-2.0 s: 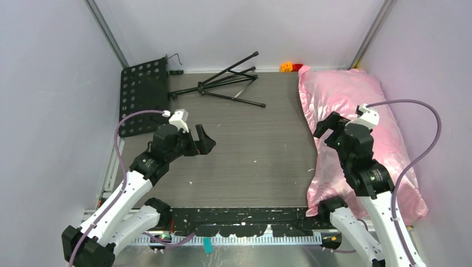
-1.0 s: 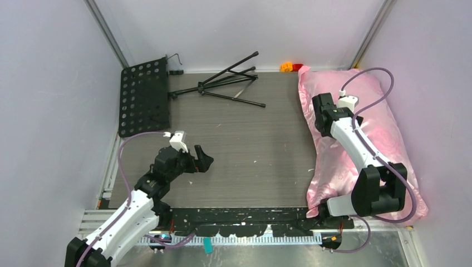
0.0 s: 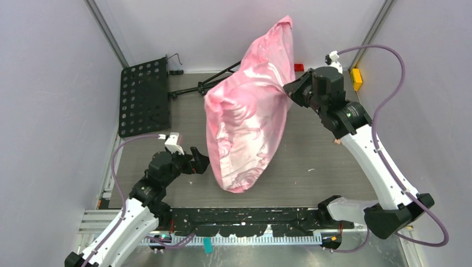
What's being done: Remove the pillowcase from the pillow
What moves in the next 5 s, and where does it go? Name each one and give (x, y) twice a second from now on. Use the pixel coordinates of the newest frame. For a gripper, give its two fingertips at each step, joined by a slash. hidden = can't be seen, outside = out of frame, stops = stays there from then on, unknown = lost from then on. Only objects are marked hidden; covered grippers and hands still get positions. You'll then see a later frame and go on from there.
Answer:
pink pillowcase: (249, 108) (259, 142) (269, 162) (259, 159) (235, 144) (229, 138) (229, 138) (237, 129) (235, 114) (223, 133) (223, 133)
robot's left gripper: (193, 156)/(210, 158) (189, 152)/(207, 152) (204, 156)/(219, 153) (216, 160)/(228, 159) (197, 149)/(214, 151) (184, 152)/(205, 148) (185, 156)/(201, 151) (199, 140)/(200, 140) (204, 78)/(204, 77) (160, 100)/(182, 92) (214, 116)/(237, 122)
robot's right gripper: (286, 86)/(288, 88) (312, 120)/(330, 133) (299, 128)/(320, 136) (279, 137)/(297, 146) (245, 109)/(258, 120) (295, 95)/(313, 105) (282, 118)/(295, 123) (294, 116)/(295, 116) (300, 102)/(300, 102) (258, 141)/(272, 141) (281, 138)/(302, 139)

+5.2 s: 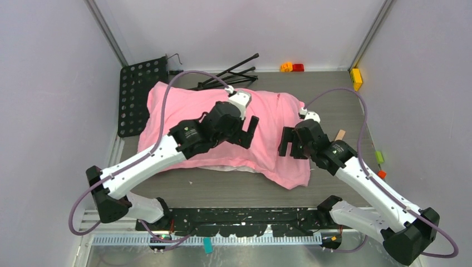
pink pillowcase: (223, 133) (223, 133) (222, 133) (221, 131) (220, 130) (220, 130) (220, 130) (220, 131) (219, 131) (218, 129) (215, 125)
robot's left gripper: (230, 124)/(252, 135) (248, 128)/(268, 137) (266, 129)/(271, 131) (244, 124)/(244, 124) (241, 128)/(241, 128) (239, 129)/(239, 130) (233, 126)/(242, 129) (271, 128)/(289, 139) (268, 133)/(284, 142) (270, 127)/(270, 127) (259, 105)/(259, 105)
robot's right gripper: (279, 149)/(300, 150) (278, 143)/(298, 145) (298, 131)/(319, 137) (275, 133)/(295, 135) (271, 121)/(291, 124) (302, 139)/(311, 145) (292, 143)/(292, 144) (290, 146)/(290, 146) (293, 147)/(294, 147) (291, 153)/(292, 154) (286, 171)/(291, 175)

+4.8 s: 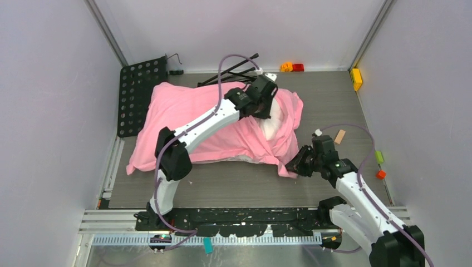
pink pillowcase: (216, 126) (214, 124) (214, 125) (214, 120) (212, 120) (211, 120) (212, 138) (210, 141) (210, 140) (211, 136) (211, 134)
white pillow: (219, 125) (216, 123) (216, 123) (214, 120) (212, 120) (211, 122) (208, 137) (207, 138) (208, 138) (210, 135) (211, 134)
robot's left gripper: (266, 114)/(267, 114) (257, 108)/(258, 108) (256, 110)/(257, 111) (246, 101)/(247, 101) (237, 104)/(238, 104) (226, 112)/(227, 112) (227, 131)/(227, 131) (232, 134)/(232, 135) (231, 133)/(232, 134) (227, 132)/(228, 132) (227, 136)/(227, 136)
robot's right gripper: (286, 167)/(288, 168) (278, 153)/(292, 159) (277, 151)/(282, 152) (279, 152)/(279, 152) (282, 146)/(283, 147) (291, 137)/(291, 137) (282, 132)/(294, 134) (254, 142)/(272, 136) (276, 128)/(289, 127) (291, 123)/(299, 127) (289, 123)/(297, 127)

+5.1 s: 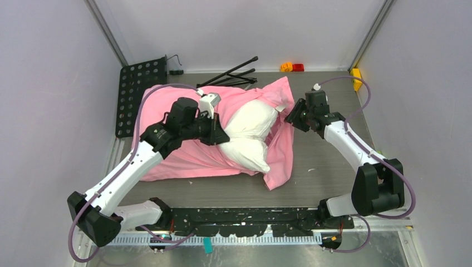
pink pillowcase: (211, 134) (209, 134) (206, 136) (207, 141) (211, 146) (217, 143) (215, 143) stops
white pillow: (212, 134) (212, 136) (211, 138) (214, 141) (217, 144) (223, 141) (224, 141) (228, 140) (234, 140) stops
robot's left gripper: (227, 138)/(228, 139) (236, 148)/(237, 149) (248, 168)/(248, 168) (241, 187)/(241, 188) (257, 152)/(258, 153) (260, 127)/(275, 134) (249, 128)/(267, 139) (237, 130)/(241, 131) (223, 131)/(226, 131) (222, 132)/(226, 132) (246, 160)/(258, 169)
robot's right gripper: (287, 119)/(294, 124) (278, 108)/(285, 113) (277, 111)/(285, 117) (285, 101)/(294, 108) (296, 96)/(311, 108) (296, 120)/(312, 131) (278, 149)/(290, 160) (285, 152)/(285, 152) (307, 140)/(307, 140) (305, 138)/(305, 139) (299, 133)/(299, 133)

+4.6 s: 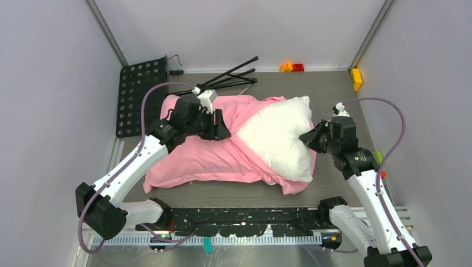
pink pillowcase: (214, 143) (214, 139) (215, 136) (215, 136) (217, 130) (217, 130) (216, 132) (213, 132) (208, 133) (203, 140) (202, 147)
white pillow: (236, 139) (235, 135) (235, 133) (235, 133) (246, 131) (245, 130) (242, 129) (241, 129) (240, 132) (242, 139) (242, 144)
robot's left gripper: (221, 133)/(230, 134) (247, 165)/(259, 173) (246, 170)/(264, 176) (255, 156)/(278, 164) (216, 152)/(234, 153) (196, 147)/(214, 146) (207, 114)/(228, 118) (241, 90)/(261, 96) (261, 98)/(275, 104) (226, 102)/(232, 103) (210, 104)/(220, 104)
robot's right gripper: (302, 137)/(302, 138) (297, 129)/(297, 129) (294, 122)/(294, 123) (294, 123)/(294, 123) (310, 129)/(310, 129) (308, 126)/(308, 126) (299, 122)/(299, 122) (289, 134)/(290, 134) (290, 136)/(290, 136) (305, 142)/(305, 142) (307, 141)/(308, 142)

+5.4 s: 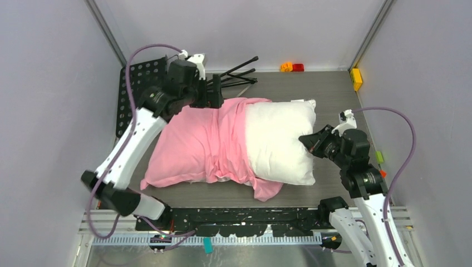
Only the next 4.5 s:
pink pillowcase: (205, 146) (202, 146) (202, 144) (202, 136) (200, 132) (196, 133) (196, 132) (196, 132) (197, 127) (197, 123)
white pillow: (237, 143) (233, 141) (234, 141) (241, 136) (241, 133) (236, 134) (237, 136) (237, 136) (233, 128) (228, 122)
robot's left gripper: (201, 99)/(224, 101) (233, 143)/(255, 153) (229, 155)/(253, 164) (200, 152)/(213, 152) (197, 155)/(208, 154) (203, 155)/(213, 155) (203, 154)/(214, 154) (202, 151)/(215, 150) (195, 152)/(209, 150) (213, 175)/(233, 176)
robot's right gripper: (301, 138)/(301, 138) (295, 136)/(295, 136) (294, 135)/(295, 136) (307, 131)/(307, 132) (290, 123)/(305, 131) (277, 133)/(299, 132) (260, 149)/(281, 139) (261, 153)/(262, 153) (252, 133)/(252, 133) (253, 121)/(253, 121)

